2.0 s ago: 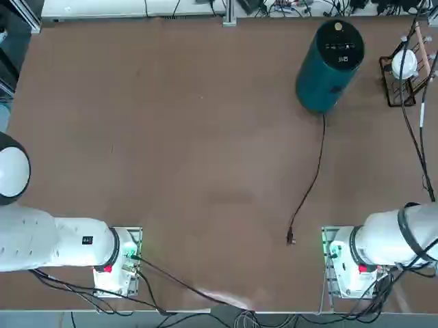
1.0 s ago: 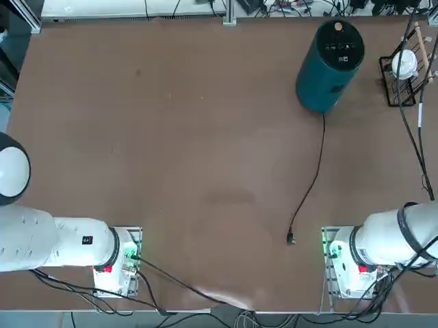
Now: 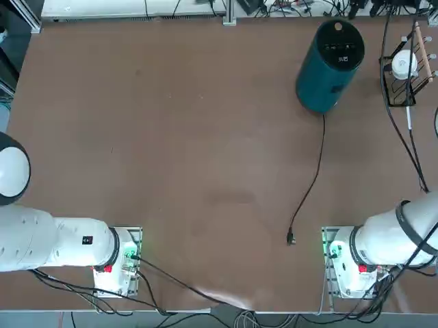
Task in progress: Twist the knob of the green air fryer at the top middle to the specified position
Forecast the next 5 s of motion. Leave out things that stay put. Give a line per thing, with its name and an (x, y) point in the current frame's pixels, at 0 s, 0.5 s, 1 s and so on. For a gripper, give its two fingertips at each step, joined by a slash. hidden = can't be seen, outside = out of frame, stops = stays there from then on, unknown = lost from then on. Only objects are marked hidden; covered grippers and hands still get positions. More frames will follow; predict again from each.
right gripper: (350, 18)/(372, 16) (344, 19)/(365, 19) (339, 19)/(359, 22) (333, 20)/(352, 25) (334, 23)/(348, 29) (336, 24)/(343, 31) (338, 24)/(339, 32) stops

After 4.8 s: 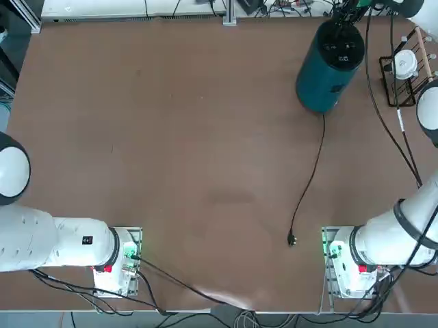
right gripper: (341, 25)/(335, 35) (339, 24)/(337, 33) (337, 24)/(340, 30) (333, 22)/(343, 27) (332, 22)/(344, 27) (333, 22)/(343, 28) (334, 23)/(343, 27) stops

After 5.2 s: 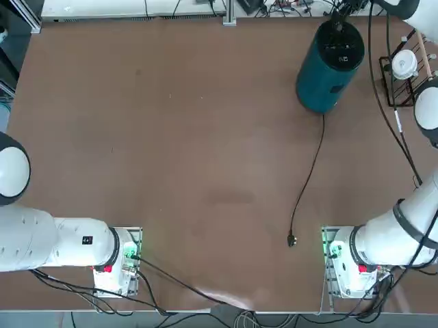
right gripper: (335, 23)/(340, 24) (336, 21)/(340, 23) (336, 20)/(340, 21) (335, 19)/(339, 19) (335, 19)/(338, 20) (335, 25)/(338, 26) (335, 29)/(338, 31) (334, 25)/(338, 26) (334, 17)/(337, 18) (336, 12)/(339, 12) (338, 8)/(341, 9)

